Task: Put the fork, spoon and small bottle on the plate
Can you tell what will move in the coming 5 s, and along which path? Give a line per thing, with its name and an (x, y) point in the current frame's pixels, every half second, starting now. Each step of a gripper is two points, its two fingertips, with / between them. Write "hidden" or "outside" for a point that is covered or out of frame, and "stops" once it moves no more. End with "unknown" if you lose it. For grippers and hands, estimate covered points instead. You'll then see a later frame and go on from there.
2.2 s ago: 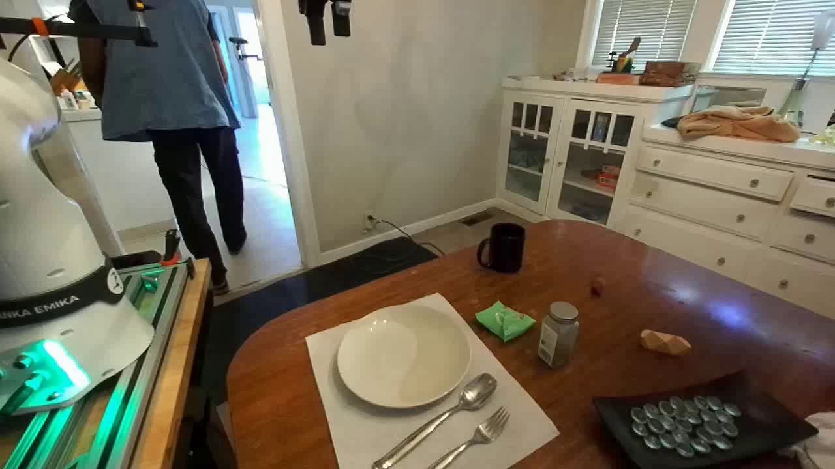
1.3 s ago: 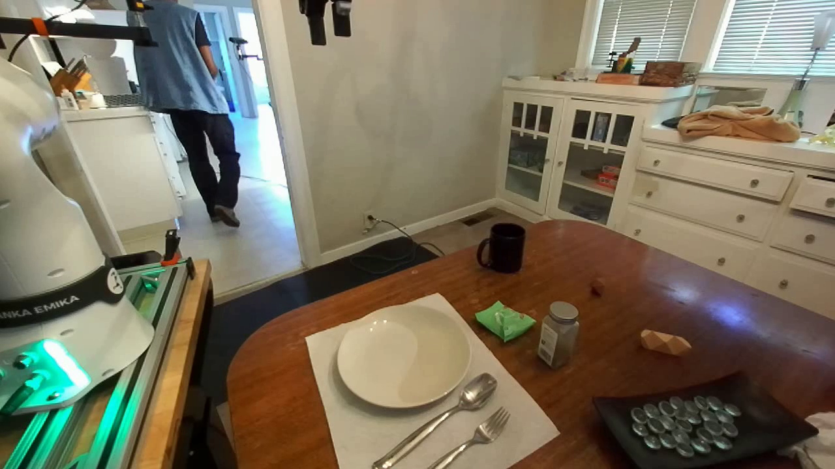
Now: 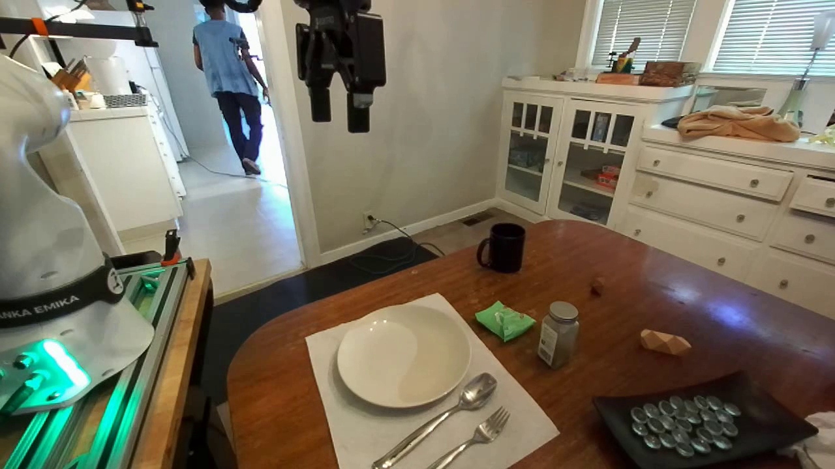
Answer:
gripper: (358, 132)/(322, 123) (359, 135)/(327, 125) (397, 211)/(366, 189) (426, 309)/(390, 272) (448, 349)/(402, 312) (436, 379)/(392, 337) outside/(341, 422) outside/(354, 445) outside/(343, 453) outside/(373, 448) (440, 446)/(397, 406)

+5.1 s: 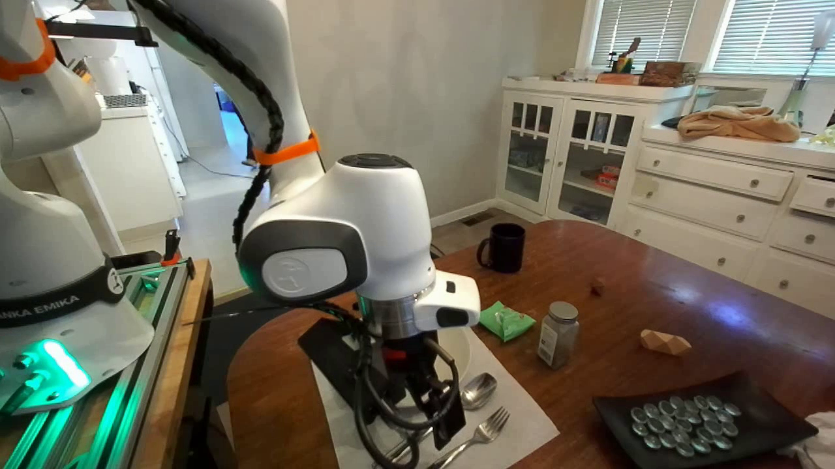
silver fork: (471, 440) hidden hidden hidden hidden hidden hidden hidden hidden hidden (437, 404)
gripper: (441, 441)/(399, 401) (452, 441)/(414, 394) (462, 464)/(415, 413) (478, 466)/(429, 417) (472, 449)/(440, 413) outside/(443, 439) outside/(444, 447) (461, 462)/(450, 447) (459, 457)/(454, 450) (453, 449)/(448, 442) (446, 413)/(441, 408)

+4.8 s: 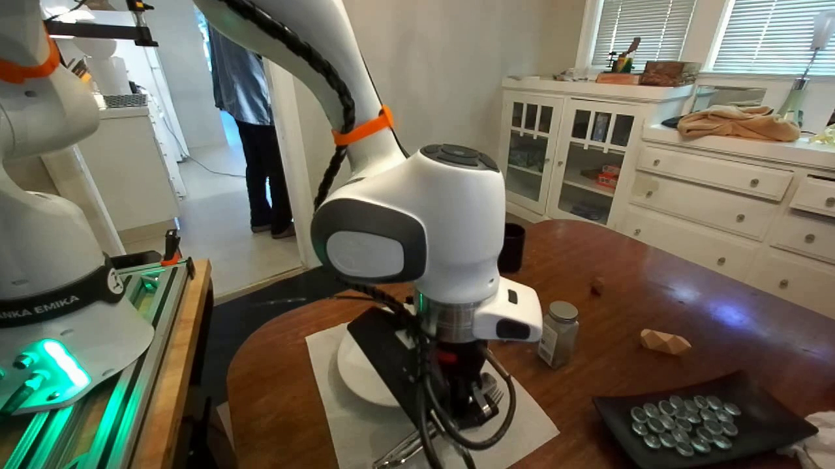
silver fork: (450, 423) (419, 377) (404, 346) (403, 326) (381, 334) (372, 340) (377, 343) (380, 343) (387, 343) (393, 344) (399, 346)
gripper: (453, 431)/(448, 425) (424, 382)/(420, 377) (412, 348)/(407, 344) (408, 328)/(404, 325) (390, 333)/(386, 329) (362, 349)/(359, 345) (380, 346)/(377, 342) (381, 346)/(378, 341) (387, 346)/(384, 341) (403, 347)/(400, 343) (410, 352)/(401, 341)

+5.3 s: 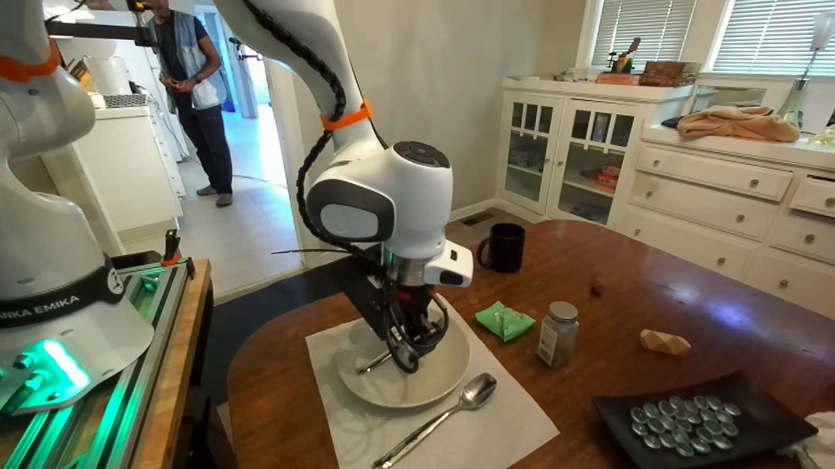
gripper: (413, 357)/(394, 335) (428, 373)/(396, 339) (430, 435)/(388, 388) (459, 468)/(401, 417) (470, 451)/(428, 412) (469, 434)/(441, 405) (464, 429)/(441, 403) (456, 428)/(438, 407) (450, 426)/(436, 408) (442, 421)/(437, 415) (444, 422)/(440, 416)

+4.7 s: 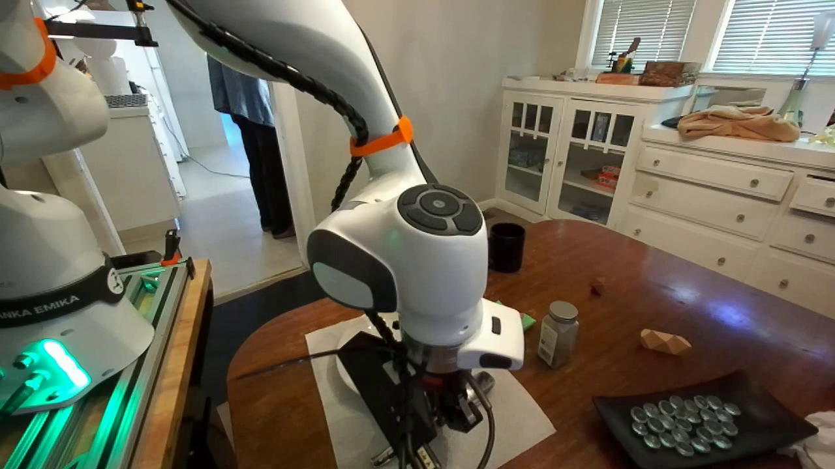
silver spoon: (438, 416) (444, 420) (455, 417) (453, 358) (425, 340) (410, 342) (410, 352) (422, 357) (424, 353) stops
gripper: (442, 420)/(437, 414) (448, 425)/(443, 419) (460, 423)/(455, 416) (464, 361)/(459, 357) (436, 338)/(431, 334) (420, 340)/(415, 336) (413, 356)/(409, 352) (425, 361)/(421, 357) (425, 356)/(421, 352) stops

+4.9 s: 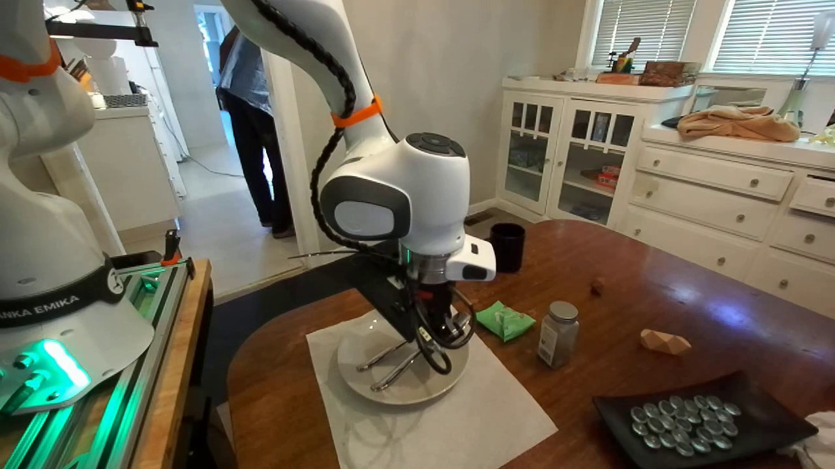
gripper: (429, 352)/(424, 348) (432, 358)/(417, 342) (454, 363)/(422, 329) (475, 362)/(441, 327) (507, 396)/(462, 359) (566, 357)/(515, 329) (591, 352)/(541, 320) (584, 358)/(536, 326) (568, 353)/(542, 336) (566, 347)/(541, 333) (550, 344)/(525, 330)

